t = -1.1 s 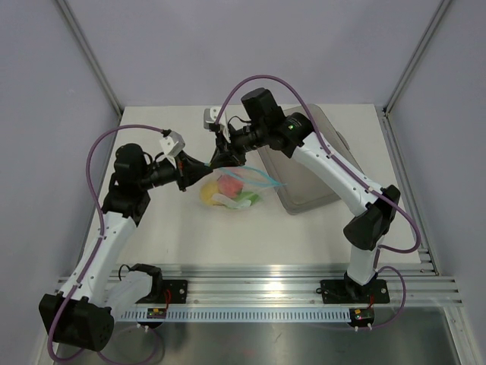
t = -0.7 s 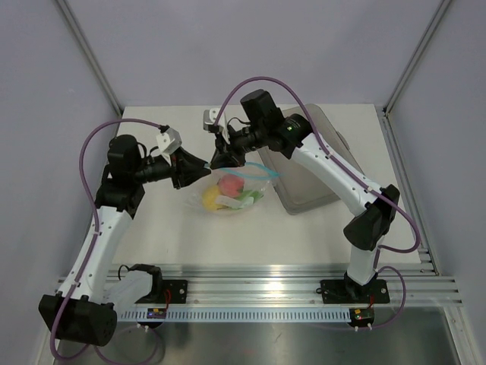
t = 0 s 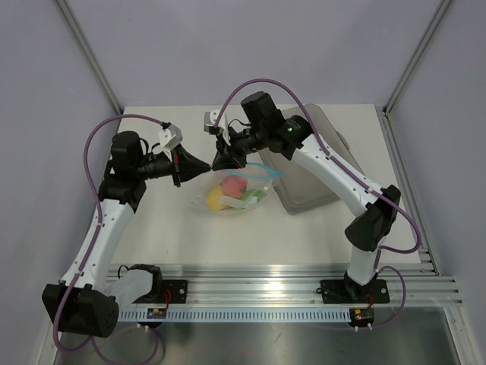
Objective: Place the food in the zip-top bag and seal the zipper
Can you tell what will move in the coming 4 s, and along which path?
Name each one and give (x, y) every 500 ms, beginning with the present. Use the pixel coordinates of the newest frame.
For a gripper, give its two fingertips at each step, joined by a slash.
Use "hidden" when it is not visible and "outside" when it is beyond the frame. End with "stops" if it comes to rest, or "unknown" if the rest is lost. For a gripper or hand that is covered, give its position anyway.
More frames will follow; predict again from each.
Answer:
clear zip-top bag with blue zipper: (235, 189) (233, 189) (229, 187) (227, 187) (226, 185) (218, 168) (211, 164) (207, 184) (207, 185)
red peach: (234, 186) (229, 186) (222, 184) (221, 182) (220, 180) (214, 163) (207, 161) (203, 184) (203, 186)
yellow lemon: (217, 198) (212, 196) (207, 192) (207, 191) (207, 189) (199, 175) (195, 165) (197, 167) (197, 169)
green vegetable: (249, 198) (245, 201) (240, 202) (239, 202) (238, 200) (231, 182) (225, 172) (224, 176) (226, 178)
orange fruit: hidden hidden hidden hidden hidden hidden (218, 170) (222, 160) (222, 162)
robot's left gripper: (211, 167)/(211, 167) (205, 161)/(205, 161) (193, 151)/(193, 151) (189, 147)/(189, 147) (188, 146)/(188, 146) (186, 143)/(186, 143) (166, 115)/(183, 120) (151, 134)/(175, 139) (150, 165)/(172, 157)
robot's right gripper: (213, 168)/(213, 166) (218, 167)/(218, 166) (243, 175)/(243, 174) (267, 190)/(268, 189) (270, 186)/(271, 185) (268, 179)/(269, 178) (244, 140)/(246, 137) (249, 191)/(263, 169) (288, 171)/(317, 167)

